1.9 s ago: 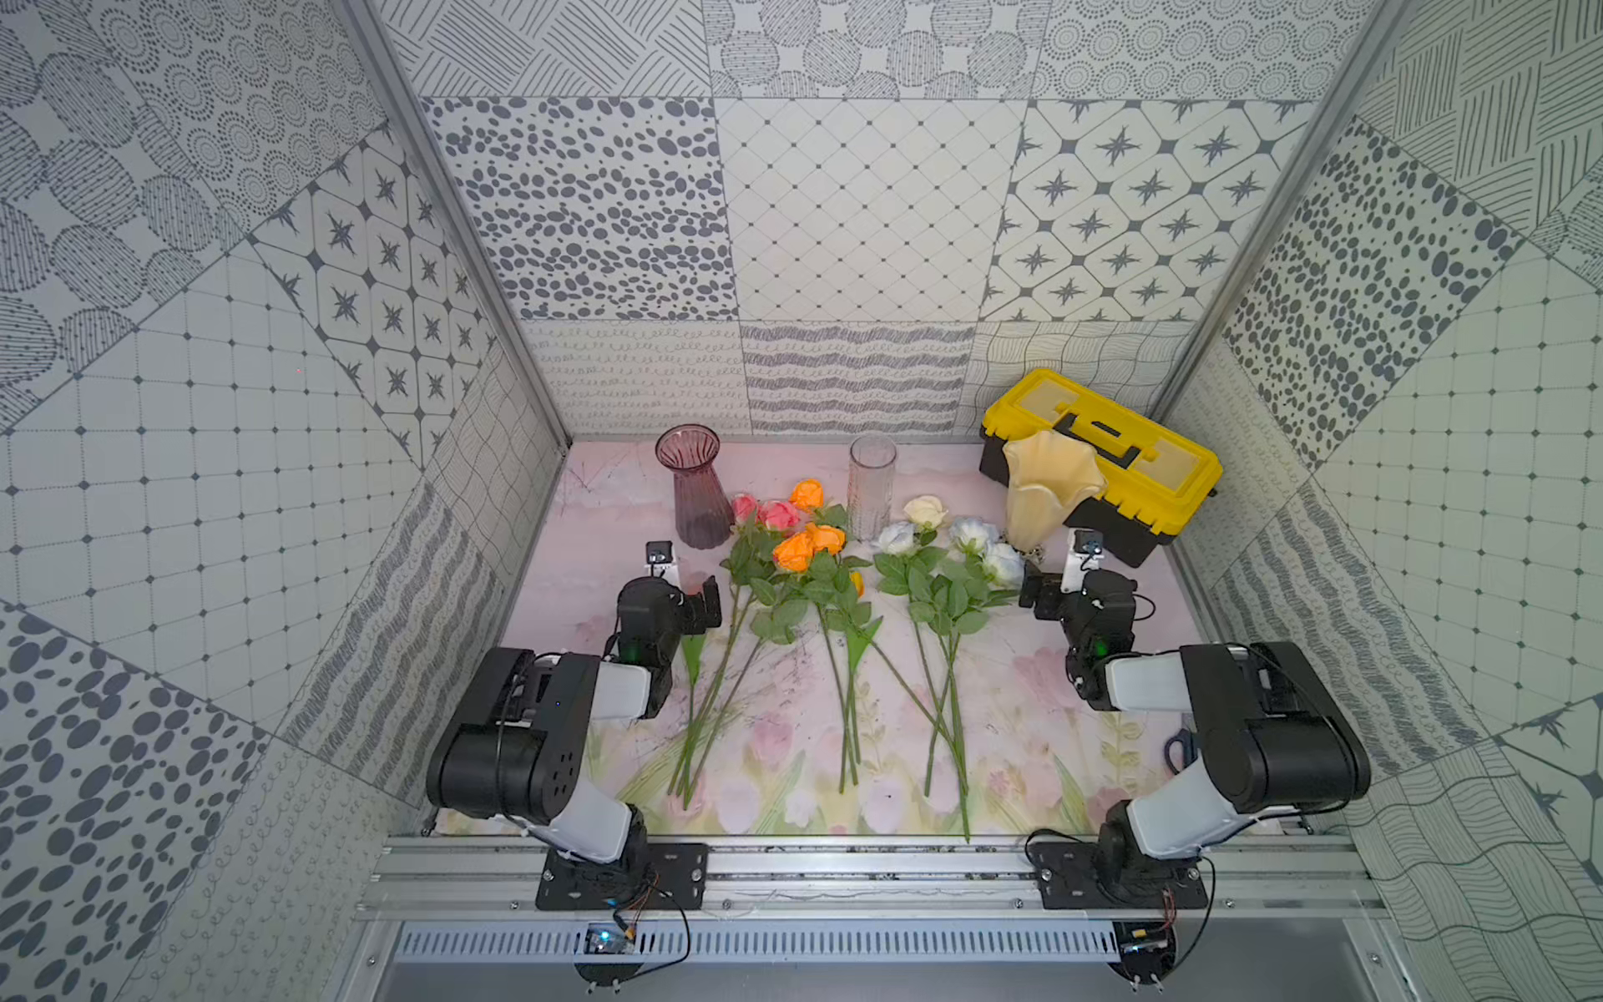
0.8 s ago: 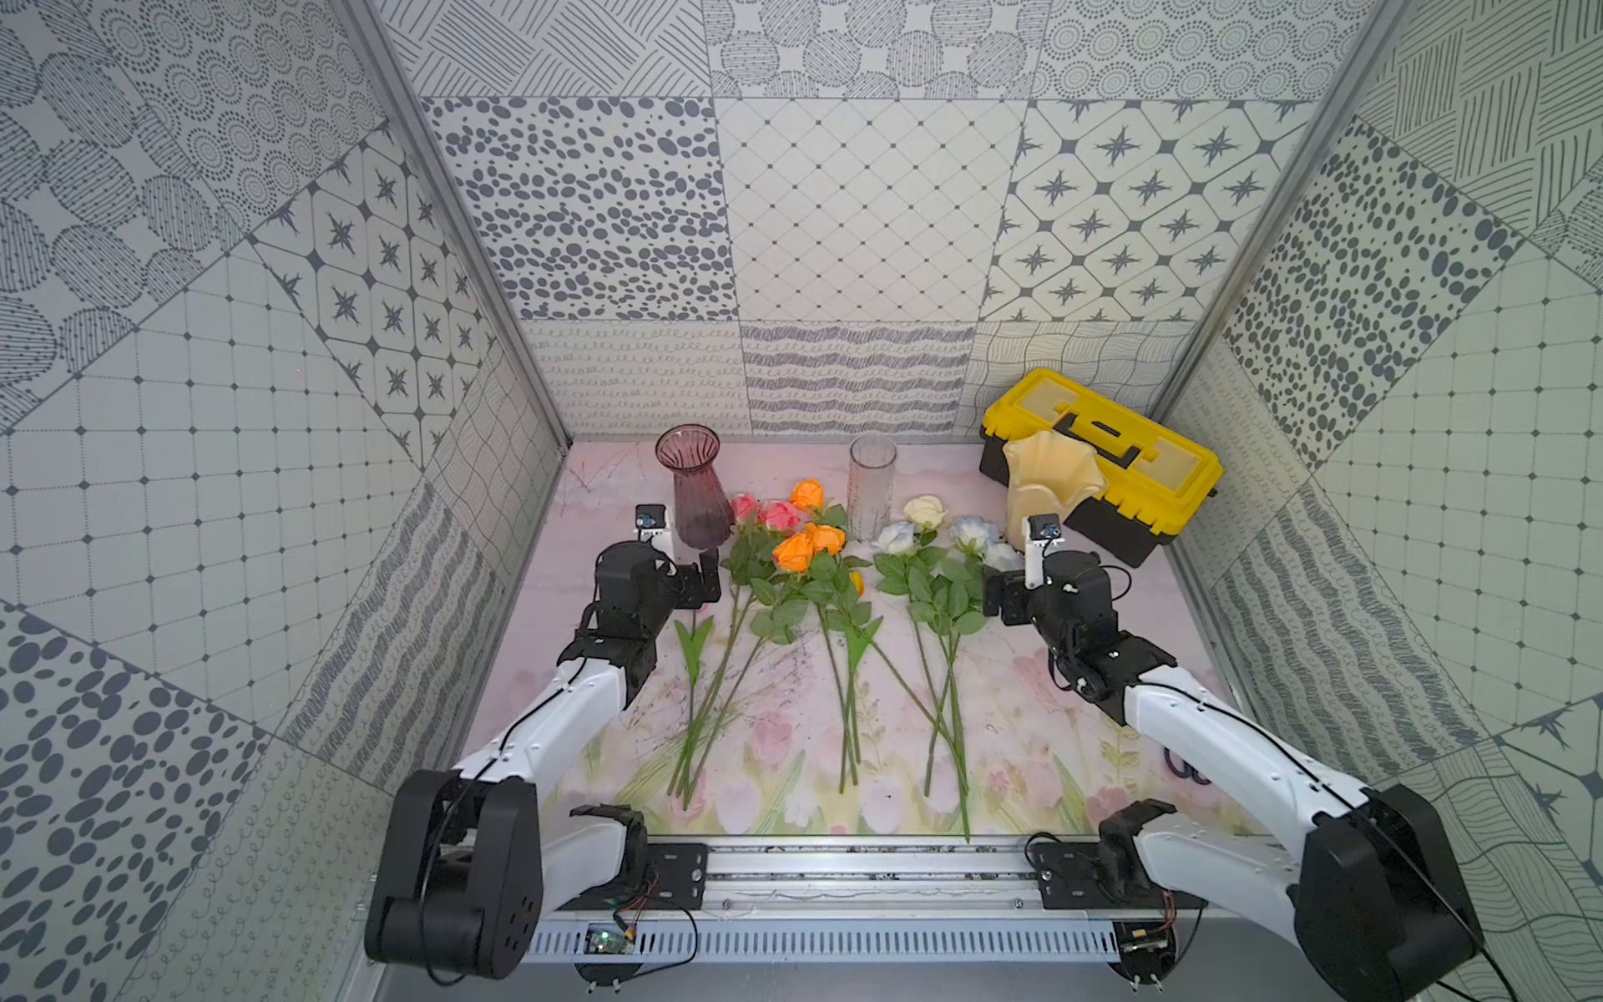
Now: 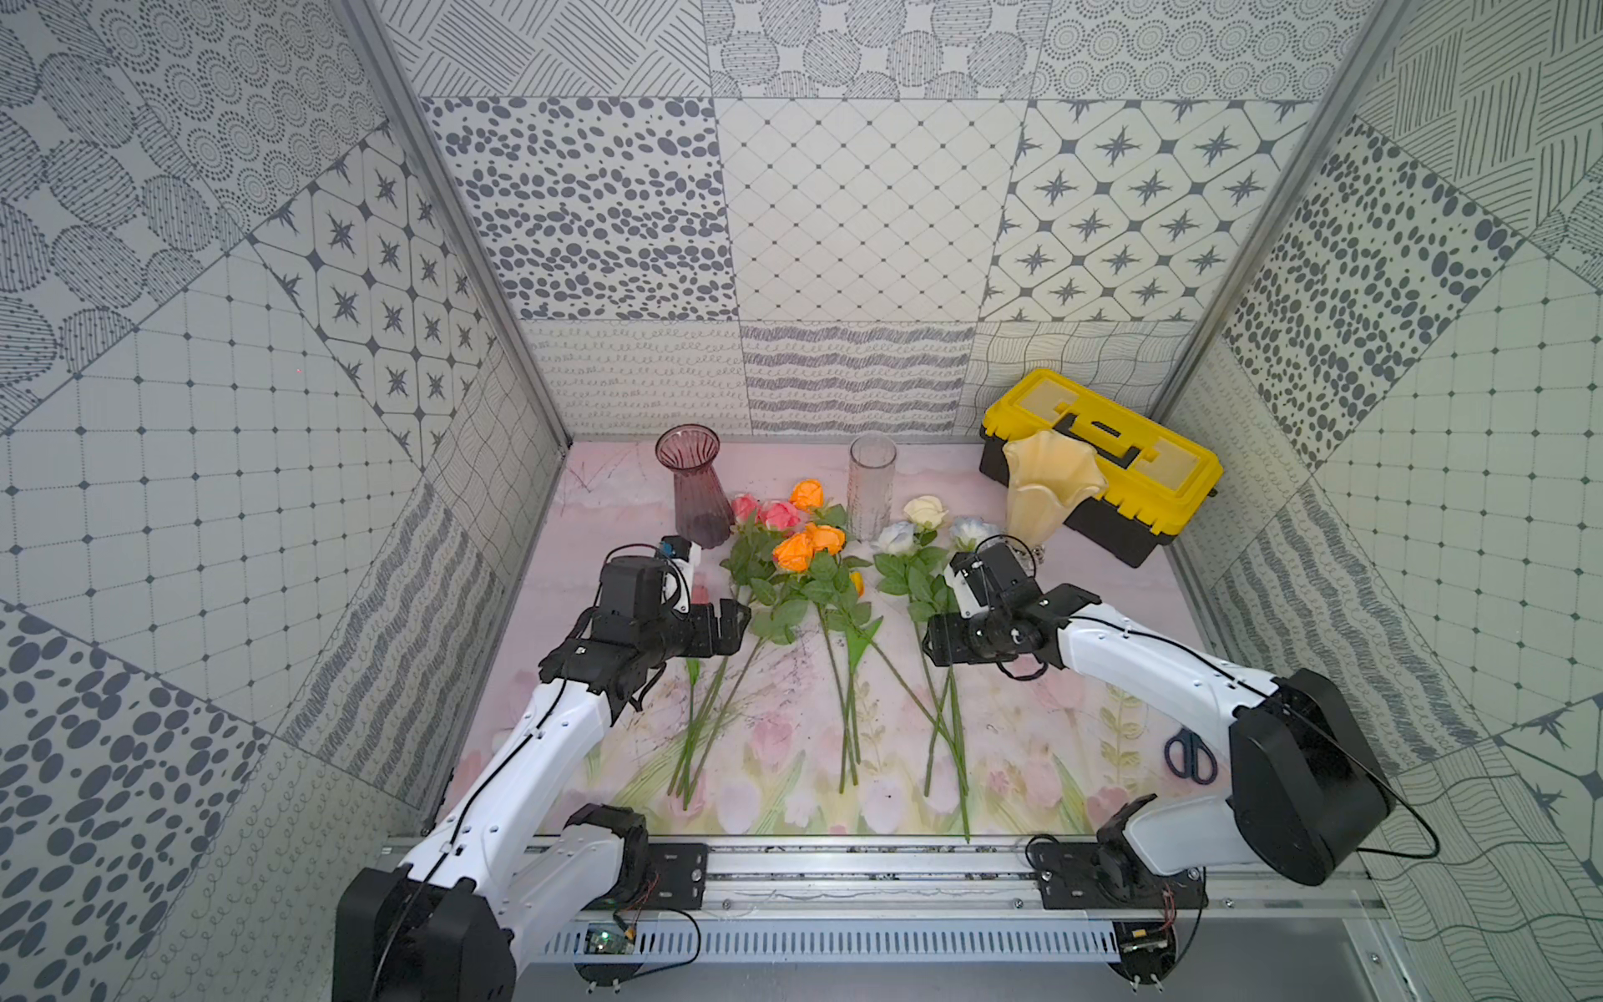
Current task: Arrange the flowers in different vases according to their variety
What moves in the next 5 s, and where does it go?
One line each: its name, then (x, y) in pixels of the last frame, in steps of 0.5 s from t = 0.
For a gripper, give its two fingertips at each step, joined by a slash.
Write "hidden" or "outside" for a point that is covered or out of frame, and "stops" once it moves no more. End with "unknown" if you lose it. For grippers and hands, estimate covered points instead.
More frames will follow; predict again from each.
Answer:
bluish-white rose: (922, 631) (922, 631) (922, 631) (927, 622) (937, 601) (1022, 465) (1122, 313) (1110, 301) (1062, 380) (1028, 398) (1046, 396)
robot's left gripper: (692, 613)/(749, 613) (695, 622)/(751, 622) (696, 623)/(752, 623) (696, 624)/(752, 623) (696, 623)/(752, 623) (701, 621)/(757, 622) (705, 621)/(759, 623) (706, 621)/(760, 624) (706, 621)/(761, 624) (699, 625)/(755, 626) (703, 643)/(755, 646)
robot's right gripper: (923, 647)/(964, 645) (923, 641)/(945, 639) (931, 649)/(940, 648) (936, 646)/(940, 646) (954, 612)/(958, 611) (1055, 447)/(1060, 447) (1135, 331)/(1140, 332) (1107, 339)/(1112, 339) (1063, 383)/(1098, 384) (1015, 419)/(1088, 417) (966, 496)/(1032, 498)

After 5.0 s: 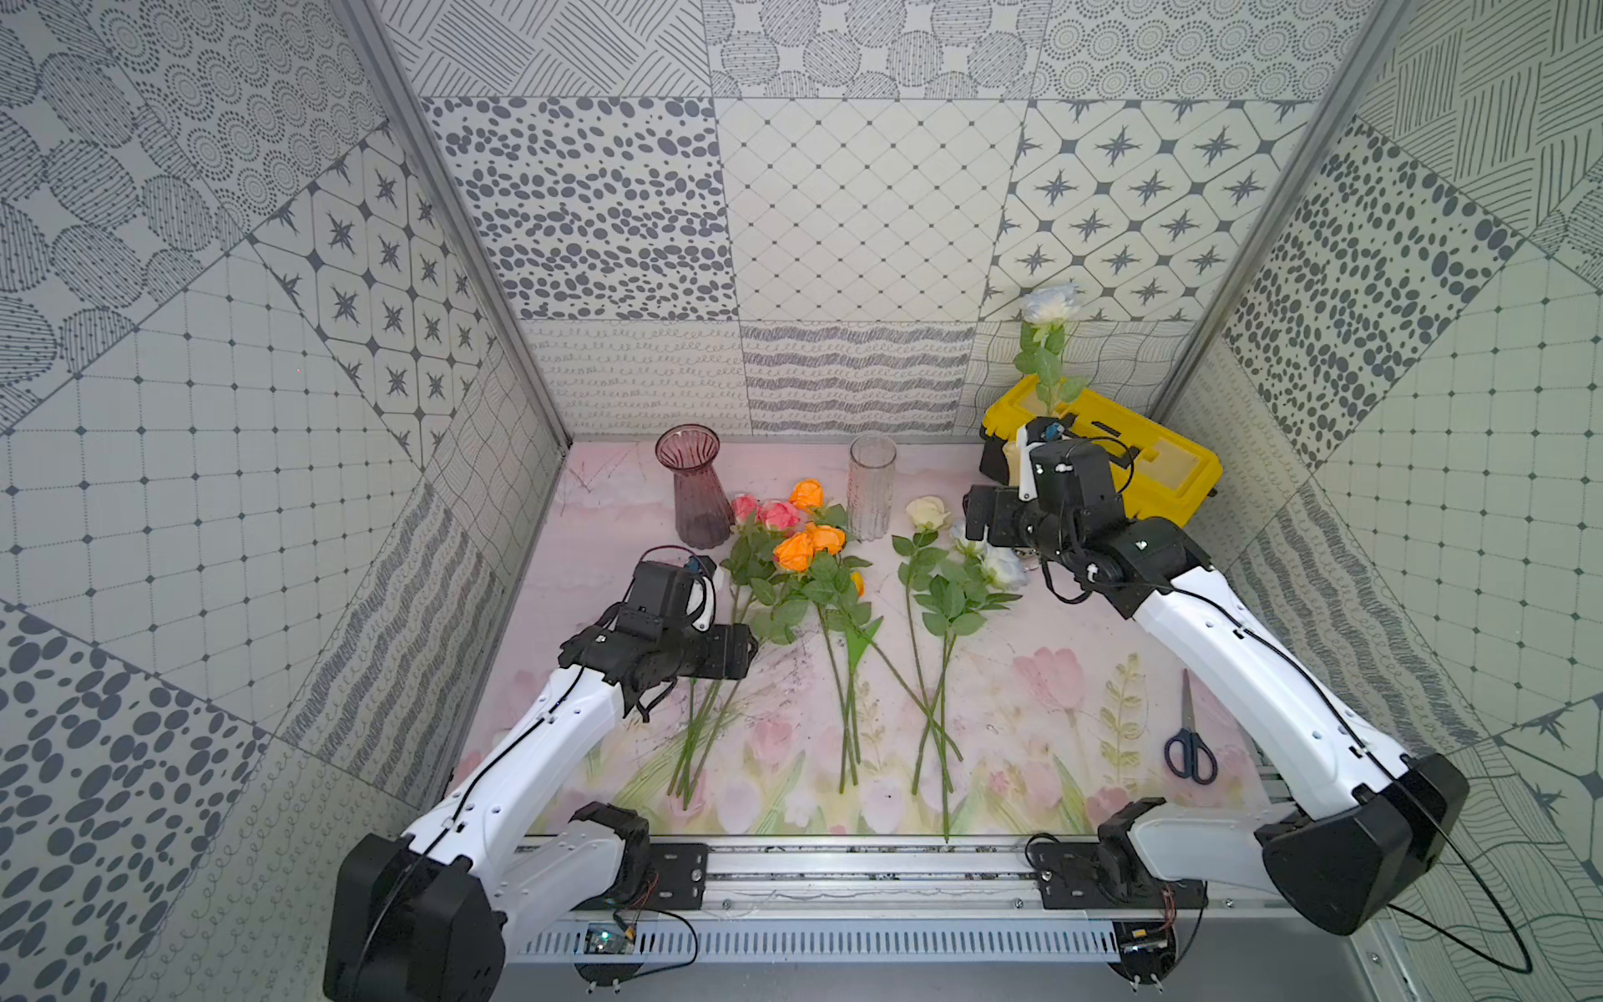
pink rose: (746, 651) (746, 651) (746, 651) (743, 647) (739, 629) (725, 523) (709, 403) (693, 284) (708, 348) (714, 416) (721, 413)
robot's left gripper: (705, 644)/(756, 648) (731, 653)/(769, 662) (742, 656)/(765, 664) (750, 658)/(752, 659) (736, 621)/(739, 622) (732, 532)/(736, 532) (722, 380)/(725, 381) (696, 303)/(699, 304) (694, 362)/(700, 363) (647, 388)/(716, 395) (639, 444)/(710, 450)
robot's right gripper: (964, 503)/(1029, 505) (951, 573)/(1011, 583) (957, 583)/(1016, 596) (957, 588)/(1016, 602) (956, 585)/(1015, 600) (954, 583)/(1012, 598) (952, 582)/(1009, 597) (950, 581)/(1007, 596) (950, 581)/(1006, 596) (944, 592)/(1001, 605) (921, 613)/(978, 616)

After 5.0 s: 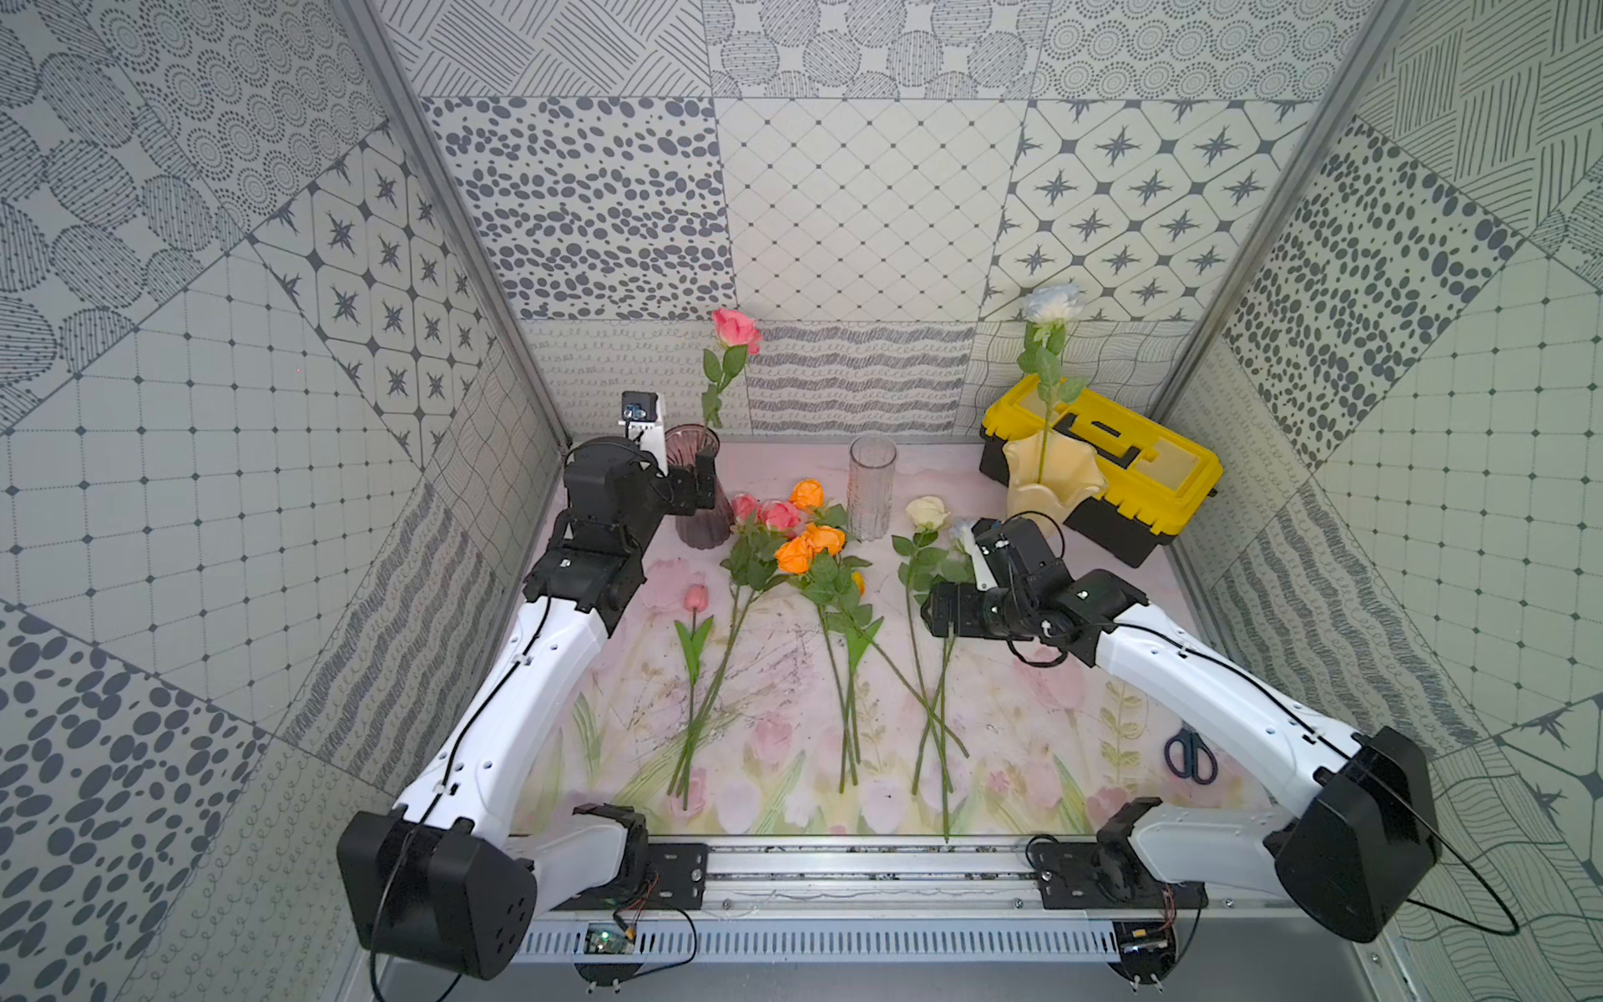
orange rose: (864, 634) (864, 634) (864, 634) (864, 634) (864, 634) (872, 629) (878, 556) (894, 444) (912, 283) (883, 335) (849, 415)
robot's left gripper: (639, 444)/(710, 449) (662, 531)/(727, 538) (679, 596)/(739, 600) (683, 610)/(742, 613) (684, 618)/(742, 620) (685, 620)/(742, 621) (696, 626)/(750, 629) (703, 630)/(756, 633) stops
robot's right gripper: (921, 613)/(978, 616) (879, 644)/(923, 626) (877, 651)/(902, 635) (876, 654)/(894, 642) (877, 657)/(886, 650) (888, 645)/(890, 643) (885, 580)/(888, 578) (892, 495)/(896, 494) (902, 323)/(906, 322) (877, 339)/(880, 338) (854, 416)/(903, 402)

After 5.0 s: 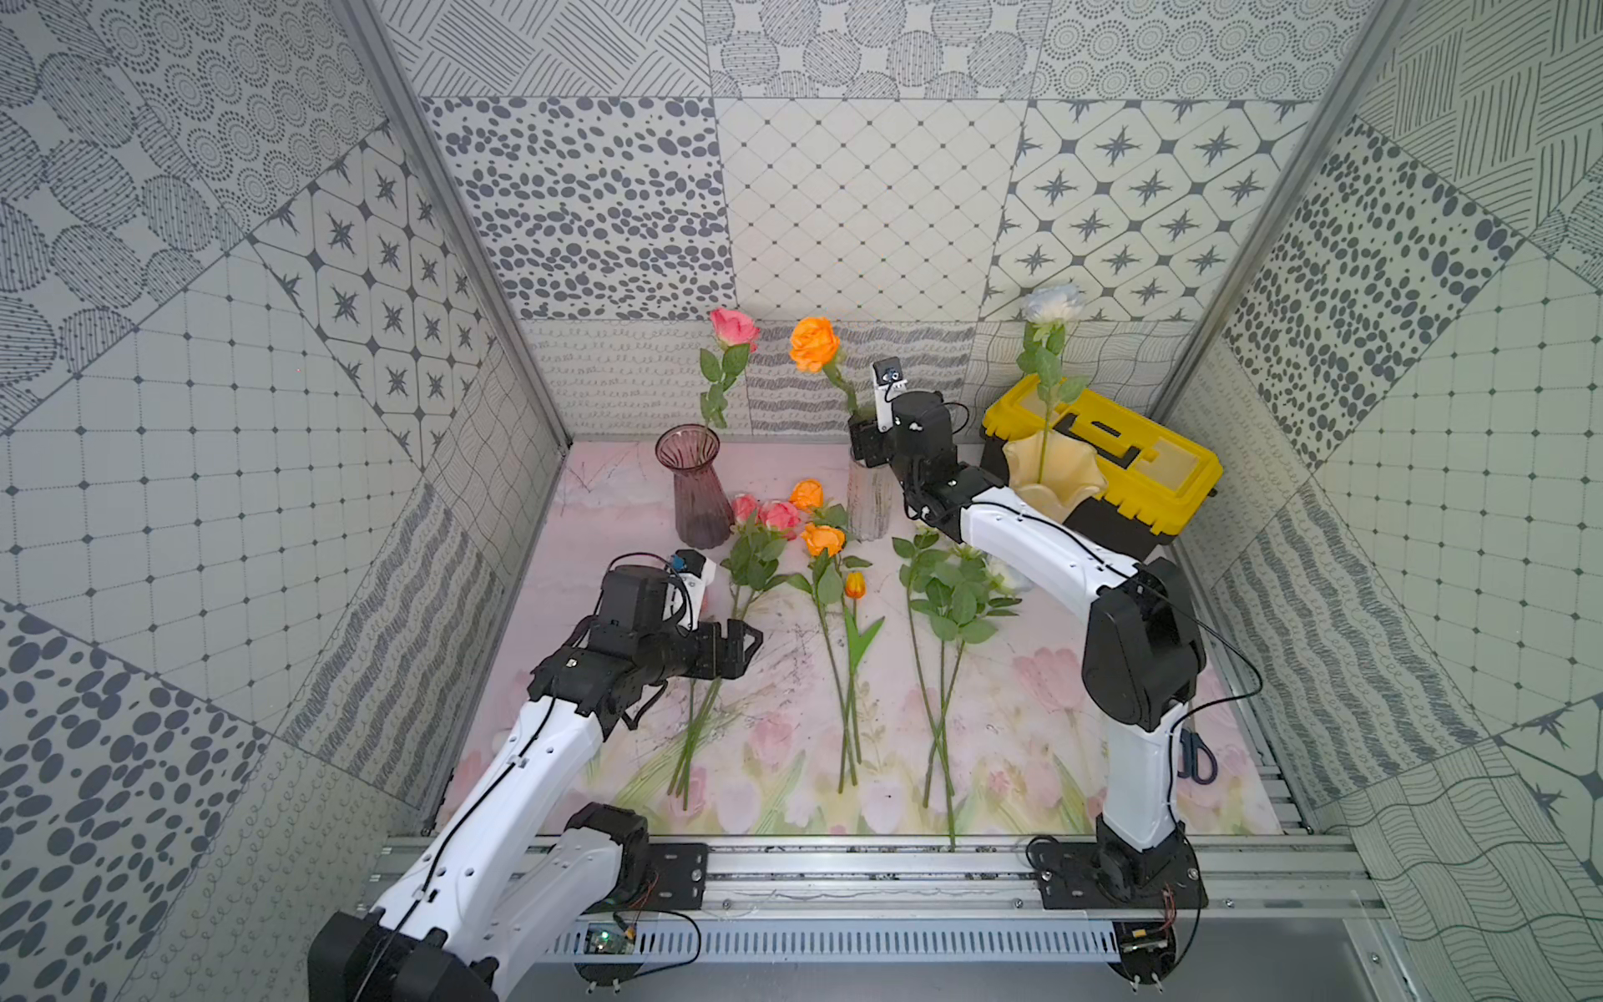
cream rose: (922, 619) (922, 619) (922, 619) (922, 619) (922, 619) (922, 619) (924, 614) (945, 529) (1083, 340) (1156, 244) (1119, 303)
robot's right gripper: (854, 412)/(901, 399) (875, 437)/(930, 424) (915, 550)/(966, 542) (897, 634)/(943, 625) (897, 646)/(926, 640) (906, 657)/(919, 654) (914, 648)/(917, 647) (934, 578)/(937, 578) (1035, 417)/(1040, 417) (1084, 333)/(1089, 333) (1071, 372)/(1075, 373)

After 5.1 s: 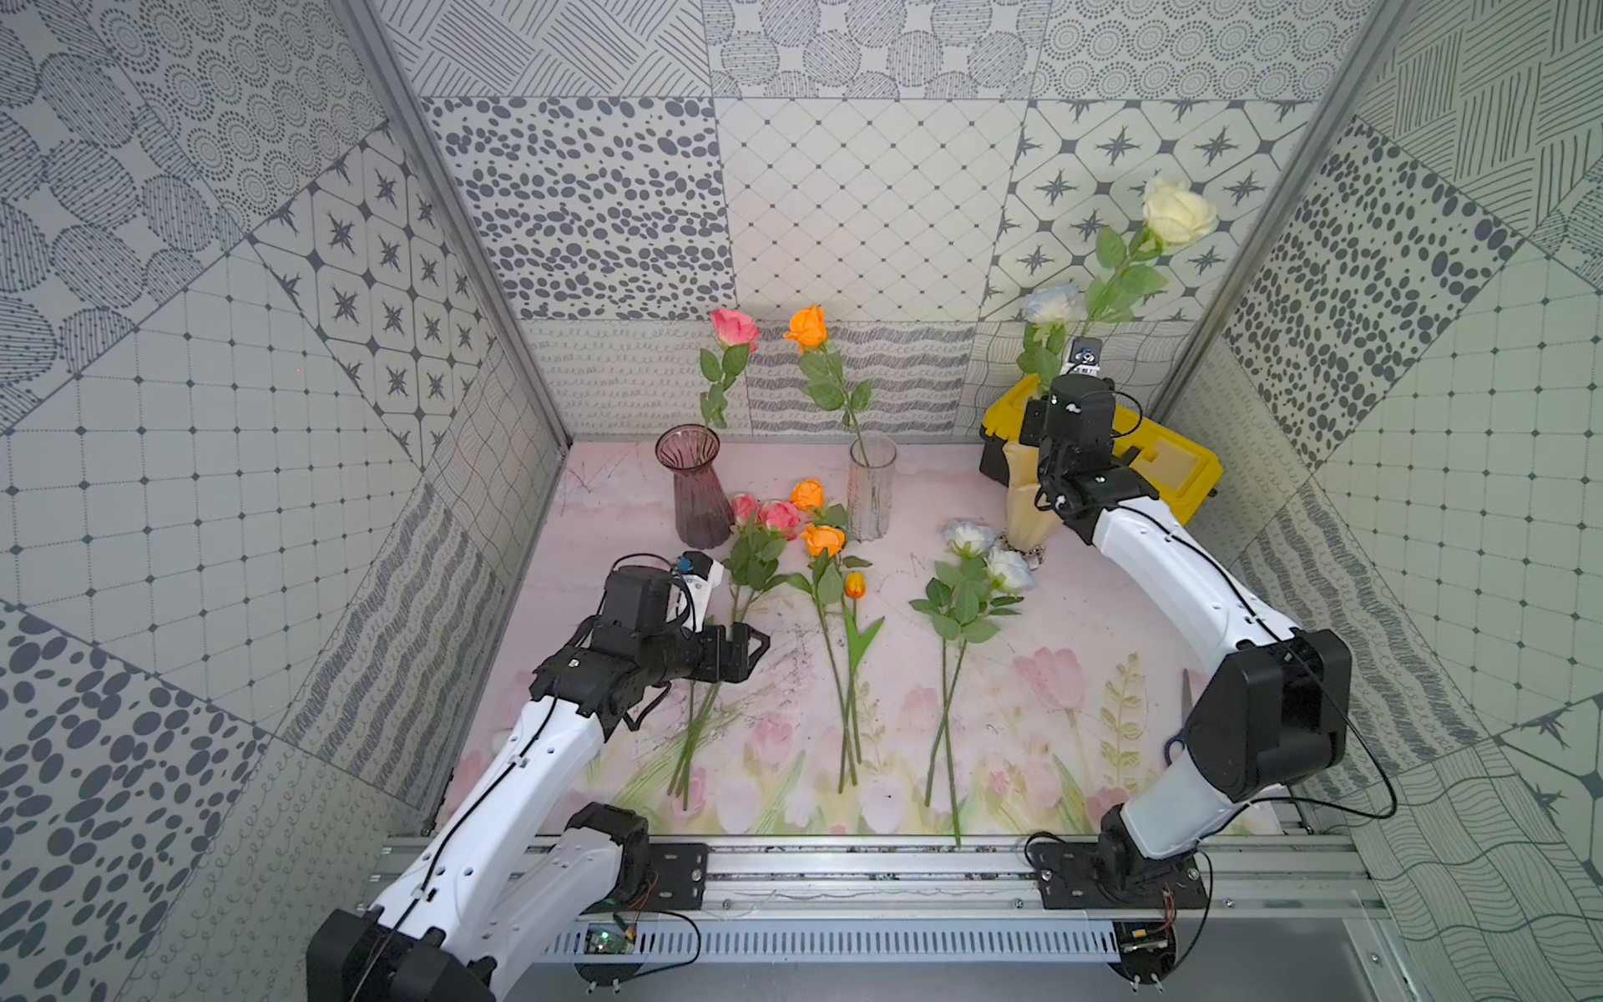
cream rose: (1107, 321) (1084, 346) (1061, 372) stops
pink tulip: (694, 681) (694, 681) (694, 681) (694, 681) (694, 681) (694, 681) (691, 681) (696, 568) (691, 429) (679, 288) (698, 357)
robot's left gripper: (717, 636)/(767, 642) (716, 636)/(767, 641) (700, 639)/(751, 641) (686, 663)/(723, 661) (680, 683)/(706, 679) (685, 695)/(700, 692) (693, 691)/(695, 690) (698, 591)/(700, 591) (704, 448)/(706, 448) (686, 324)/(689, 324) (700, 375)/(703, 375)
robot's right gripper: (1058, 392)/(1075, 395) (1051, 412)/(1108, 425) (1005, 469)/(1064, 475) (985, 529)/(1040, 533) (988, 545)/(1044, 549) (993, 547)/(1048, 551) (993, 552)/(1048, 556) (979, 570)/(1034, 576) (955, 590)/(1011, 594) (954, 602)/(1009, 607) (957, 606)/(1012, 613)

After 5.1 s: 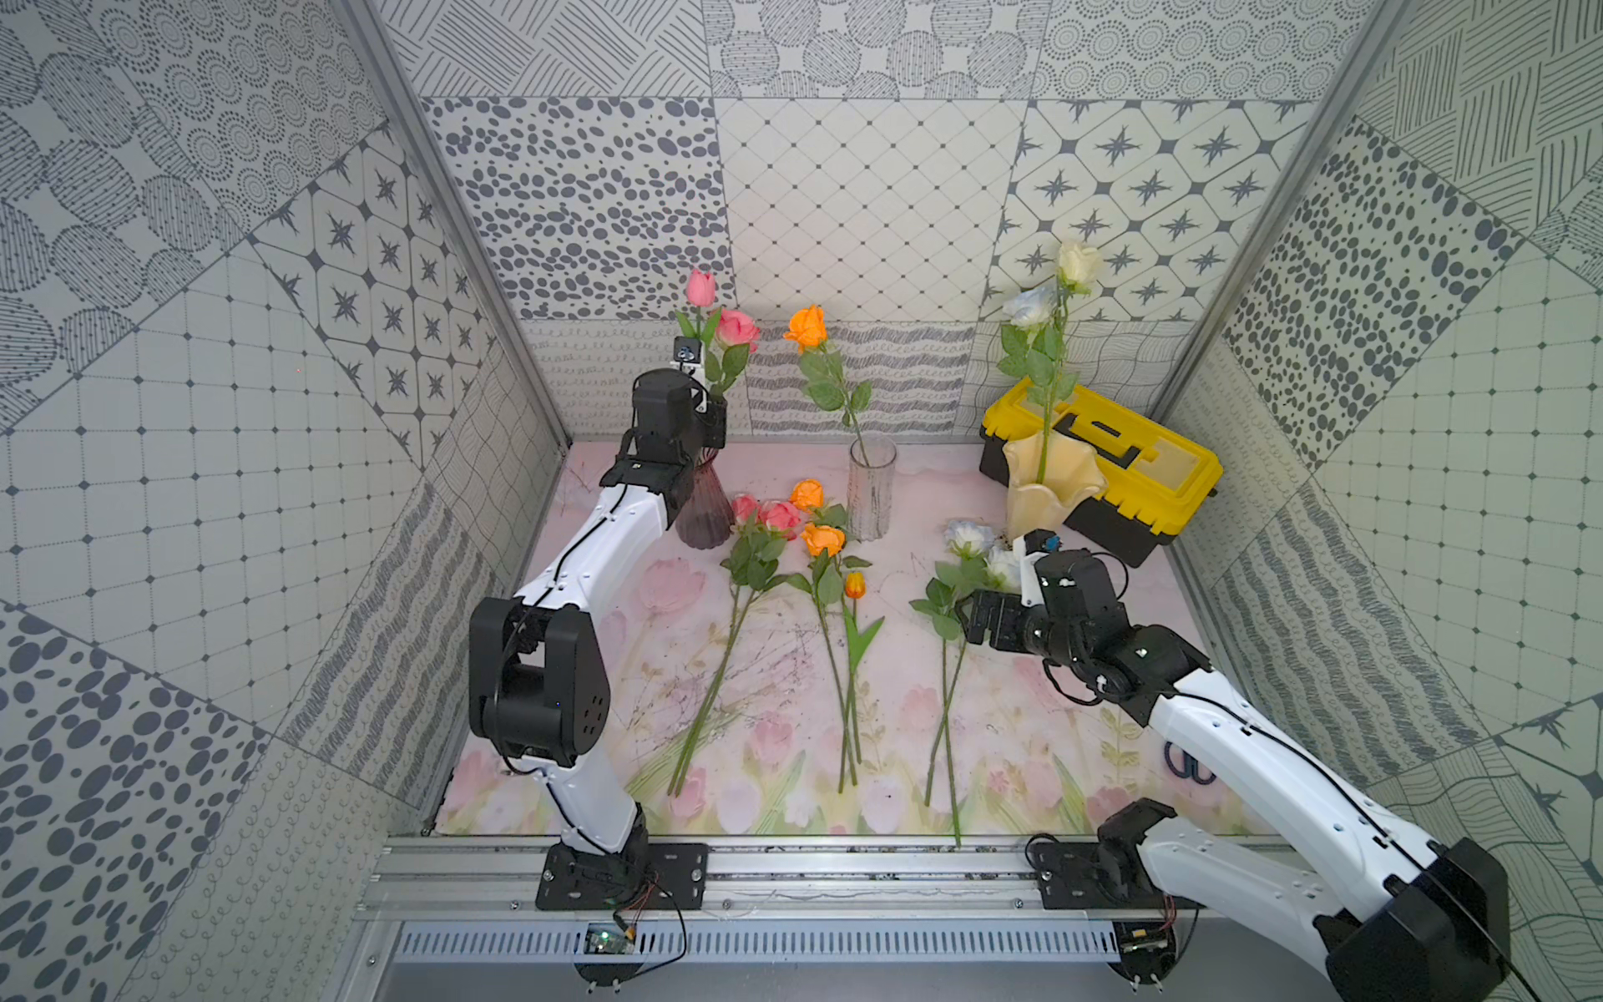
pink tulip: (701, 371) (706, 446) stops
white rose: (967, 654) (967, 654) (967, 654) (967, 654) (967, 654) (967, 654) (969, 651) (977, 596) (1046, 459) (1099, 335) (1110, 278)
robot's left gripper: (702, 391)/(704, 391) (662, 407)/(719, 408) (656, 431)/(717, 431) (677, 513)/(735, 517) (694, 559)/(748, 563) (697, 572)/(750, 576) (700, 577)/(753, 581) (702, 591)/(754, 594) (708, 599)/(758, 603) stops
robot's right gripper: (957, 606)/(1012, 614) (953, 612)/(1008, 620) (950, 637)/(1002, 646) (949, 669)/(988, 681) (946, 665)/(972, 674) (951, 657)/(957, 659) (955, 651)/(959, 652) (975, 606)/(979, 607) (1020, 487)/(1025, 487) (1087, 362)/(1092, 363) (1092, 308)/(1097, 308)

